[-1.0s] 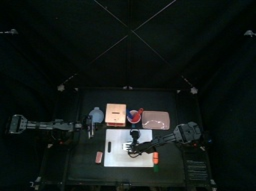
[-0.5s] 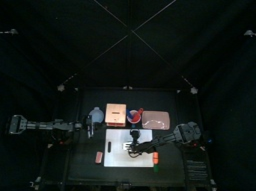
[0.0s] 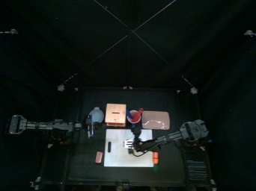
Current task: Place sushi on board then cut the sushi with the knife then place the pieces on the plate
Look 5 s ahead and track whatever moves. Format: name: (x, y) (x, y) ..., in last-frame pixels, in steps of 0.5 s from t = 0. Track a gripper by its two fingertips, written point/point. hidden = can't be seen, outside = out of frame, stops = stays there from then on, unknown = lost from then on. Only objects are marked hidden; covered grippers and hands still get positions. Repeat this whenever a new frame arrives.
robot's left gripper: (105, 125)/(105, 126) (105, 125)/(105, 125) (105, 124)/(105, 124) (105, 121)/(105, 121) (105, 120)/(105, 120) stops
robot's right gripper: (127, 142)/(136, 141) (128, 138)/(135, 135) (137, 123)/(142, 119) (140, 114)/(143, 109) (141, 104)/(143, 97) (140, 103)/(142, 97) (143, 107)/(145, 101) (140, 109)/(142, 103) (139, 109)/(140, 104) (139, 114)/(141, 109) (139, 116)/(141, 110)

